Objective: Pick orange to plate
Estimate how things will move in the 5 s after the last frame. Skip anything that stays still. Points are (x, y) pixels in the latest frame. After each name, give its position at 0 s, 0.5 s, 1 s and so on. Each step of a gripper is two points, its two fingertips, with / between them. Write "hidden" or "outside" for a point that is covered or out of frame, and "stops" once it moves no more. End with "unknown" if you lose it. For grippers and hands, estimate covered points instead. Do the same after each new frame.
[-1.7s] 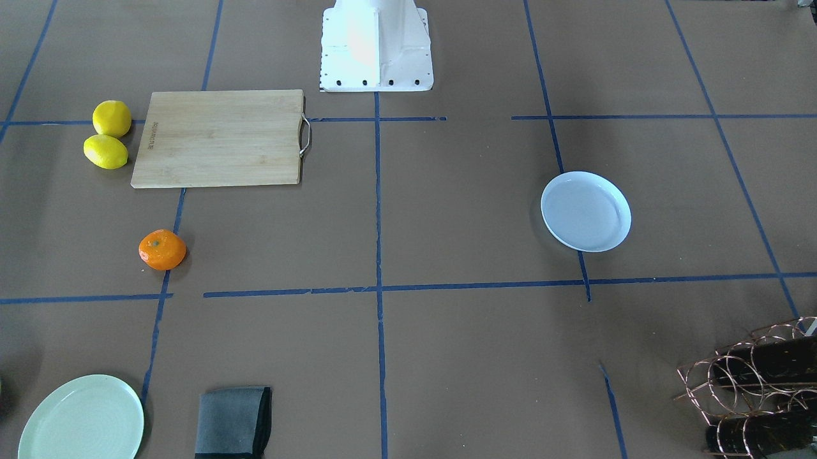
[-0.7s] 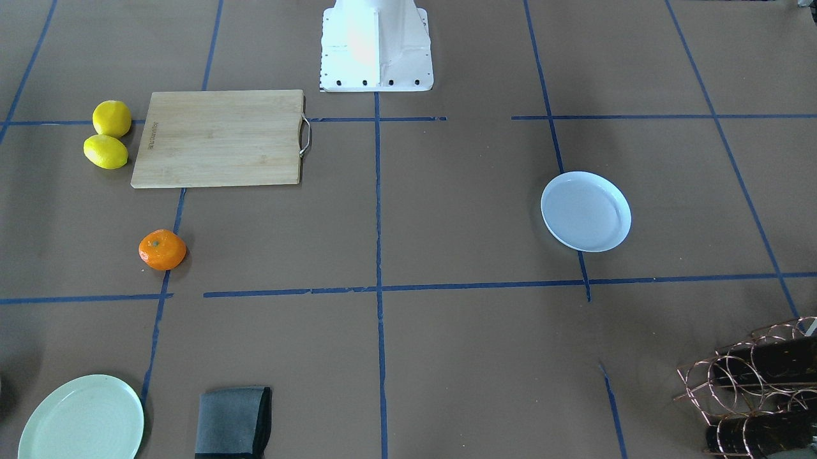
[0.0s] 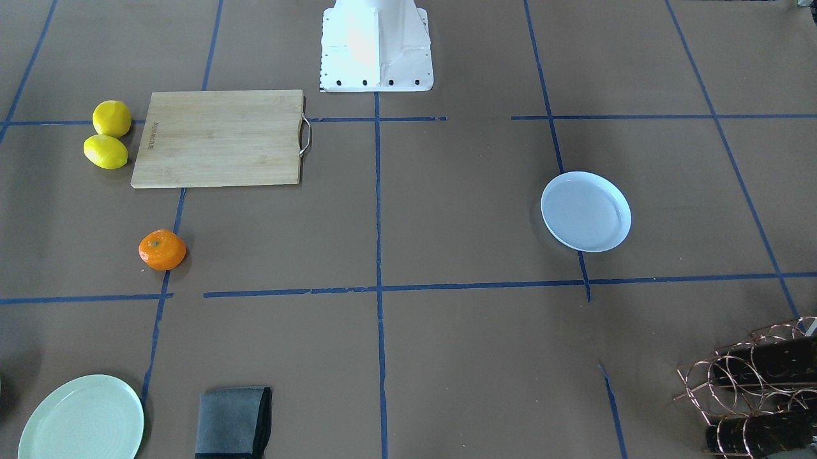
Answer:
light blue plate: (586, 212) (586, 212) (586, 212) (586, 212) (586, 212) (584, 215) (550, 223) (469, 237) (378, 236) stops
robot's left gripper: outside (785, 213)/(731, 189) (702, 230)/(657, 218) (667, 235)/(629, 227) (645, 231)/(614, 225) (625, 229)/(622, 229) (602, 222)/(600, 222) (520, 245)/(519, 245) (422, 240)/(421, 240) (416, 238)/(415, 238) (430, 240)/(419, 238)

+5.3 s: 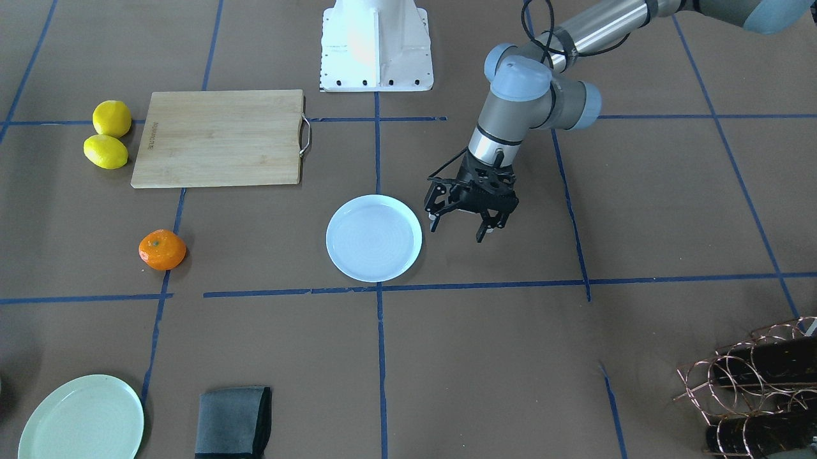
orange: (162, 250) (162, 250) (162, 250) (162, 250) (162, 250) (162, 250) (162, 250) (163, 250) (174, 247) (202, 244) (259, 239)
robot's left gripper: (472, 240)/(435, 231) (613, 246)/(559, 228) (770, 227)/(715, 207) outside/(804, 174) outside/(812, 153) outside/(812, 154) outside/(812, 154) stops
robot's right gripper: outside outside outside outside outside (84, 229)/(27, 244) (169, 253)/(117, 264) (184, 254)/(135, 266) (188, 253)/(148, 263) (232, 248)/(193, 257) (352, 232)/(313, 235)

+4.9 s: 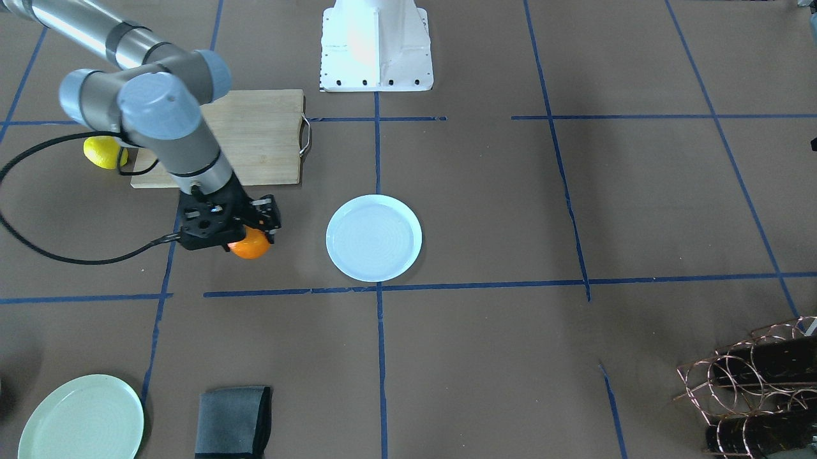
orange: (249, 240) (297, 236) (345, 232) (374, 232) (373, 237) stops
robot's right gripper: (328, 236)/(289, 240) (397, 224)/(361, 224) (396, 235)/(360, 234) (392, 243)/(352, 242) (401, 240)/(353, 239) (306, 230)/(247, 235) (74, 234)/(4, 253) outside outside outside outside

